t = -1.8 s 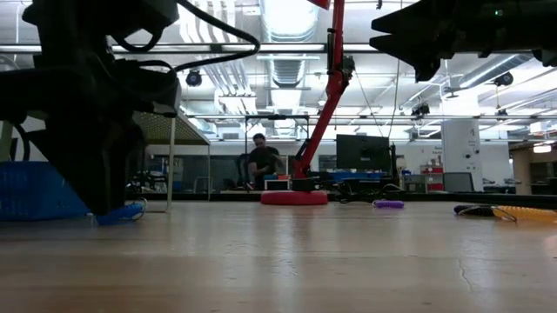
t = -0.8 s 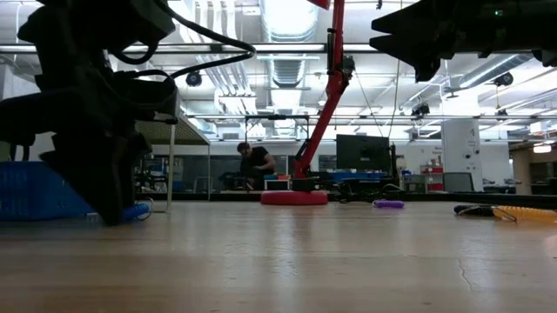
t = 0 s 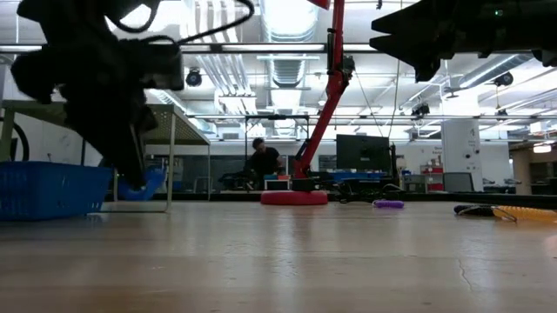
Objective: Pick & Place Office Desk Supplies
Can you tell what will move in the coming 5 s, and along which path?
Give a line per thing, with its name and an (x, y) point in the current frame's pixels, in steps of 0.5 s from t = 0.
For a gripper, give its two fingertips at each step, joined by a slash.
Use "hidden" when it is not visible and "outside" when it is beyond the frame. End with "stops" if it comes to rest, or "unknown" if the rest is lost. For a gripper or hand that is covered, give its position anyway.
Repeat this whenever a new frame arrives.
blue coiled wrist keychain: (141, 184) (121, 125) (47, 123) (13, 155) hidden hidden hidden hidden hidden hidden hidden
robot's left gripper: (141, 183)/(138, 182) (123, 115)/(122, 112) (58, 122)/(62, 120) (12, 153)/(19, 153) (7, 163)/(19, 163) (8, 162)/(22, 161) (135, 103)/(139, 99) outside outside (156, 7)/outside (156, 10)/(152, 2)
robot's right gripper: (370, 26)/(368, 42) (370, 27)/(368, 42) (370, 27)/(368, 42) (370, 27)/(368, 42) (370, 27)/(368, 42) (370, 27)/(368, 42) (370, 27)/(368, 42) (370, 27)/(368, 42) (370, 27)/(368, 42) (362, 4)/(360, 25) (394, 53)/(403, 62)

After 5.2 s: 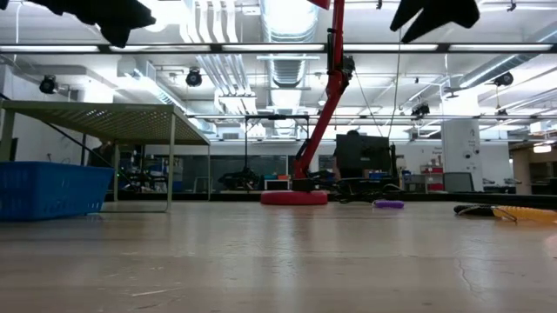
robot's left gripper: (156, 22)/(151, 15) (161, 49)/(158, 44) (161, 50)/(157, 44) (160, 54)/(155, 49) (154, 67)/(150, 62) stops
robot's right gripper: (391, 32)/(401, 43) (383, 44)/(392, 52) (383, 47)/(392, 55) (382, 47)/(392, 55) (381, 93)/(390, 95) (379, 109)/(388, 109) (377, 105)/(387, 106) (380, 131)/(388, 131) (393, 183)/(398, 182) (386, 199)/(390, 195) (386, 205)/(388, 198)

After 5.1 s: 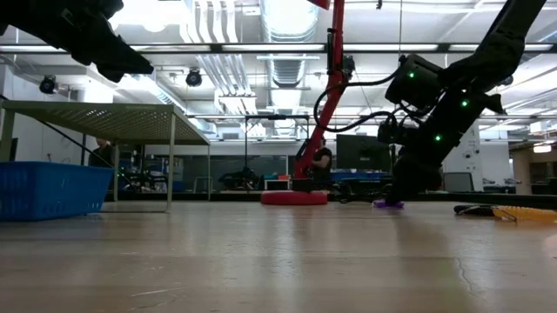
purple coiled wrist keychain: (388, 204) (387, 204) (385, 204) (385, 204) (382, 202) (355, 168) (331, 111) (239, 76) (131, 132) (124, 173) (124, 192)
robot's left gripper: (152, 71)/(148, 66) (152, 71)/(147, 67) (150, 75)/(146, 70) (150, 75)/(146, 70) (150, 75)/(145, 70) (149, 77)/(144, 73) (149, 77)/(144, 73) (148, 78)/(144, 73) (148, 78)/(144, 74) (145, 92)/(140, 89) (147, 111)/(143, 108)
robot's right gripper: (385, 205)/(388, 198) (380, 206)/(384, 201) (381, 214)/(385, 209) (384, 212)/(384, 211) (378, 202)/(378, 202) (361, 173)/(361, 173) (336, 90)/(336, 92) (252, 53)/(251, 55) (141, 102)/(142, 103) (124, 162)/(125, 162) (127, 170)/(128, 171)

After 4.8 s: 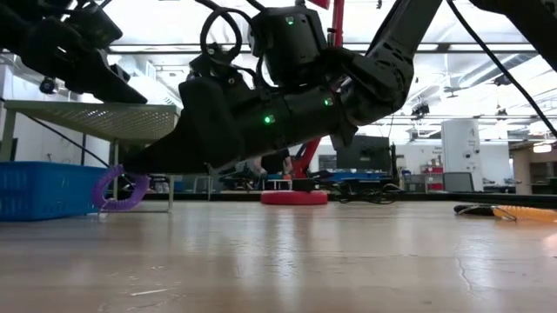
purple coiled wrist keychain: (121, 189) (129, 198) (123, 216) stops
robot's left gripper: (143, 110)/(138, 108) (157, 95)/(153, 91) (153, 104)/(148, 101) (153, 104)/(148, 101) (153, 104)/(148, 101) (158, 84)/(154, 80) (155, 44)/(148, 37) (159, 77)/(152, 69) (164, 76)/(157, 68) stops
robot's right gripper: (126, 165)/(127, 165) (125, 168)/(130, 170) (121, 166)/(131, 169) (141, 69)/(147, 76) (240, 40)/(240, 47) (309, 45)/(308, 49) (322, 67)/(322, 70) (343, 54)/(342, 59) (349, 57)/(348, 61) (350, 62)/(350, 65) (350, 62)/(350, 65)

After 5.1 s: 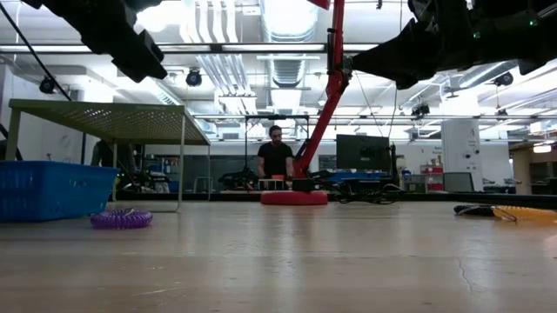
purple coiled wrist keychain: (122, 219) (122, 219) (122, 219) (122, 219) (122, 219) (122, 219) (122, 219) (122, 219) (118, 218) (123, 216) (133, 145)
robot's left gripper: (164, 76)/(157, 69) (171, 98)/(165, 94) (154, 109)/(147, 103) (153, 130)/(150, 123) (128, 176)/(133, 169) (139, 172)/(135, 158) (126, 208)/(118, 204) (126, 219)/(118, 219) (129, 217)/(127, 218) (133, 213)/(132, 213) (151, 143)/(150, 142)

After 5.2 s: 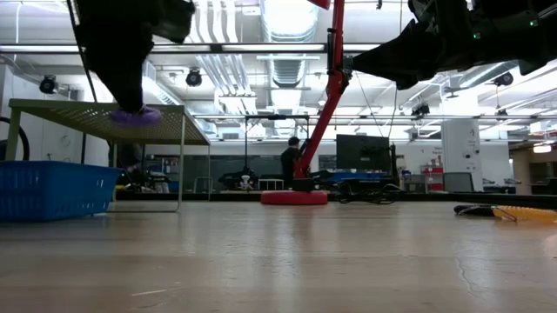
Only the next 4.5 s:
purple coiled wrist keychain: (137, 116) (80, 116) (34, 154) hidden hidden hidden hidden hidden hidden hidden
robot's left gripper: (136, 119)/(136, 118) (76, 118)/(79, 117) (29, 154)/(33, 154) (28, 155)/(41, 153) (36, 149)/(49, 145) (168, 71)/(168, 64) (201, 28)/(199, 23) stops

